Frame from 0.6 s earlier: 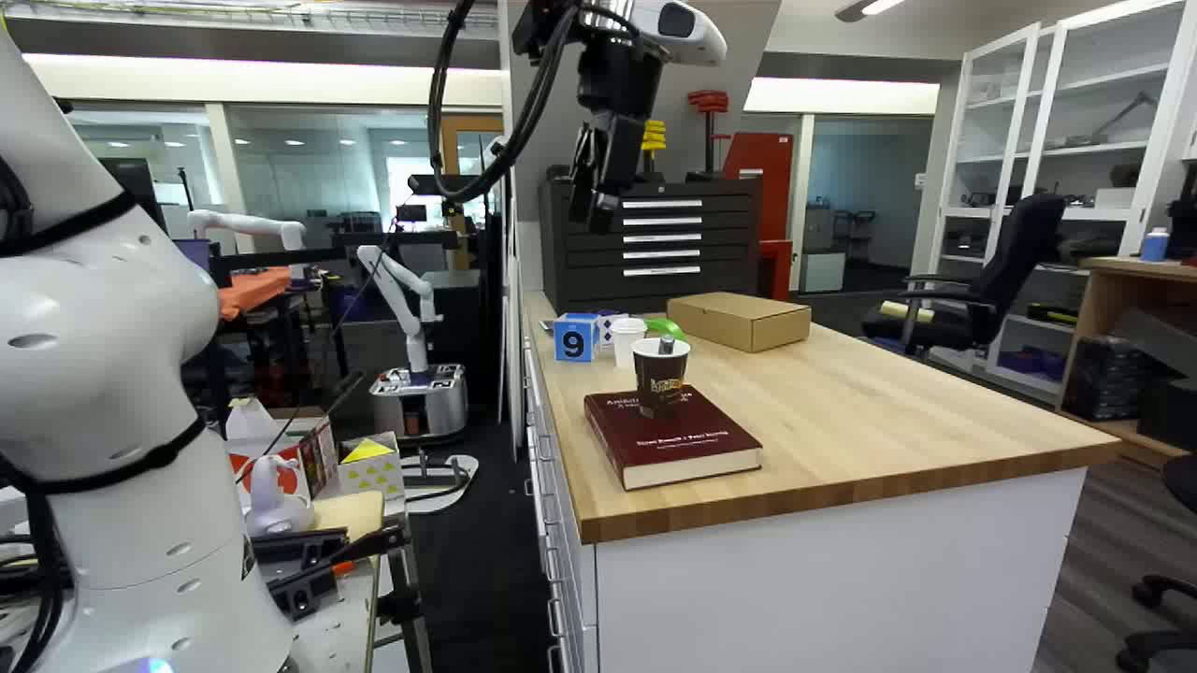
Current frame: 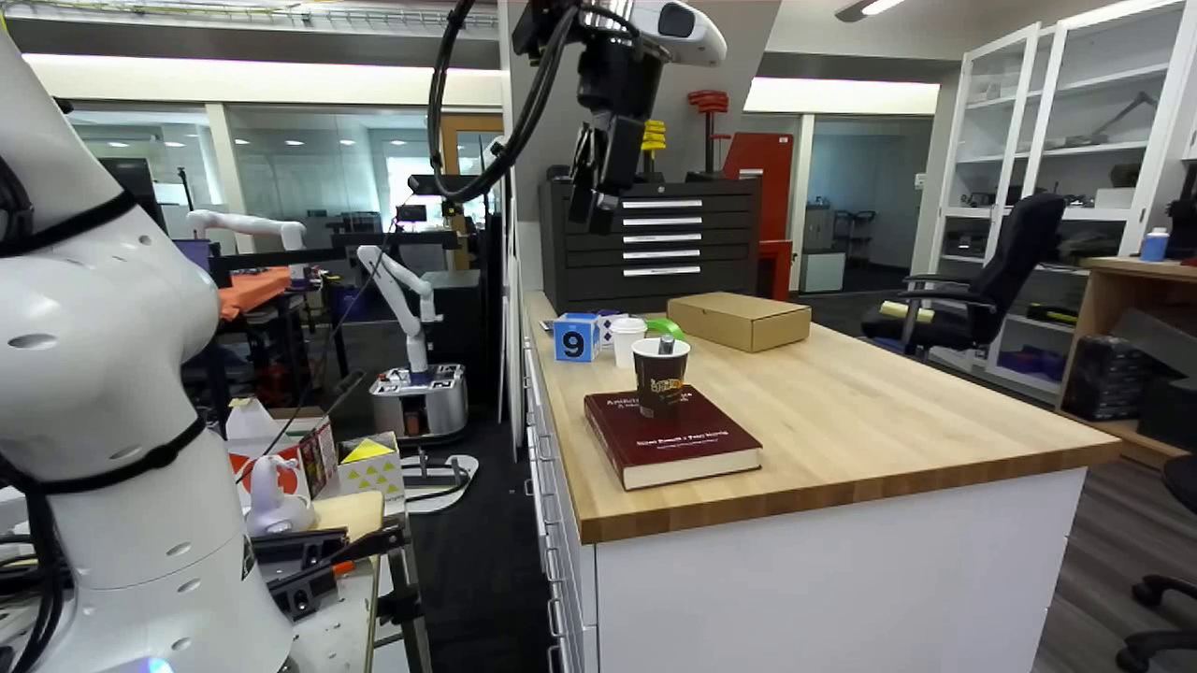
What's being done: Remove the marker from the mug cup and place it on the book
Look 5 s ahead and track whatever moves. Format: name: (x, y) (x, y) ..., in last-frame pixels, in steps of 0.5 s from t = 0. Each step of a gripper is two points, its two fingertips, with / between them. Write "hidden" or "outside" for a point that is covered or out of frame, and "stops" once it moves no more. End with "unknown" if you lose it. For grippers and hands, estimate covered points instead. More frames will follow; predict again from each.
gripper: (598, 235)/(579, 224) (609, 235)/(587, 226) (661, 244)/(628, 238) (685, 273)/(642, 268) (686, 280)/(642, 274) (685, 287)/(642, 281) (694, 312)/(651, 302) (692, 332)/(649, 318) (686, 344)/(644, 328) (684, 354)/(642, 337) (685, 355)/(643, 338)

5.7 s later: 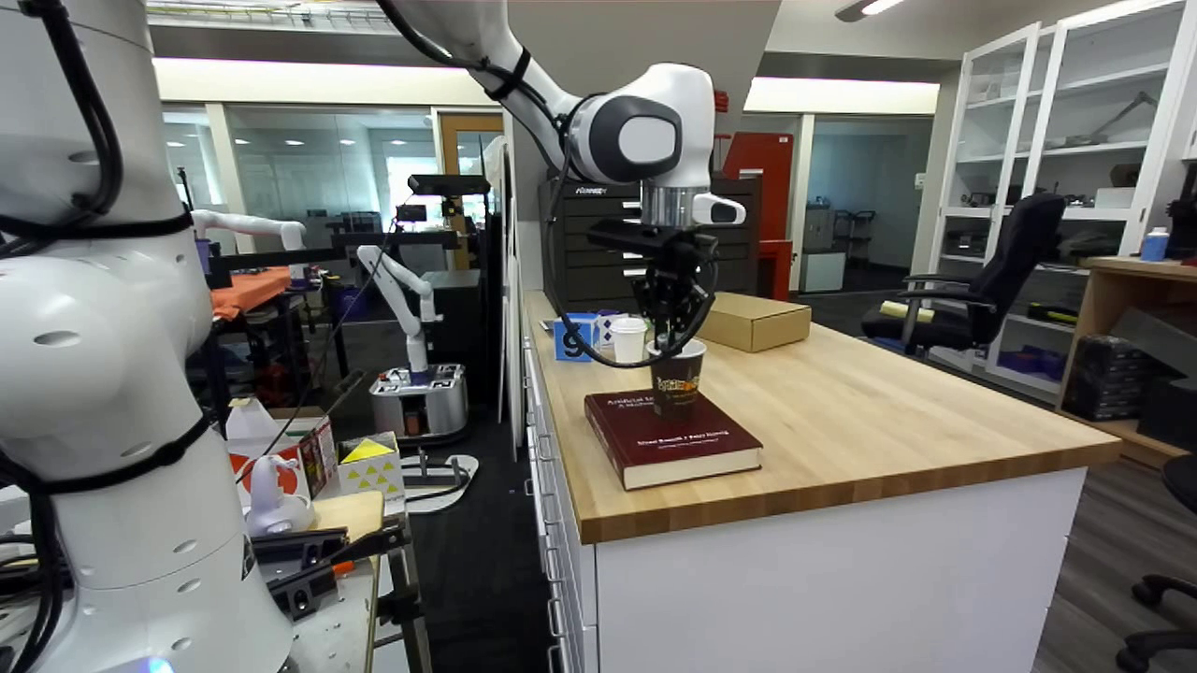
grey marker with black cap: (673, 370) (676, 366) (667, 329) (671, 290) (694, 298) (698, 345) (689, 382) (680, 387) (672, 391) (666, 400) (666, 415)
gripper: (676, 354)/(663, 349) (672, 348)/(661, 344) (664, 315)/(652, 312) (668, 272)/(655, 272) (695, 269)/(681, 270) (694, 327)/(681, 326) (691, 362)/(678, 360) (694, 376)/(682, 374) (681, 385)/(669, 383) (661, 407)/(649, 404) (653, 425)/(641, 421)

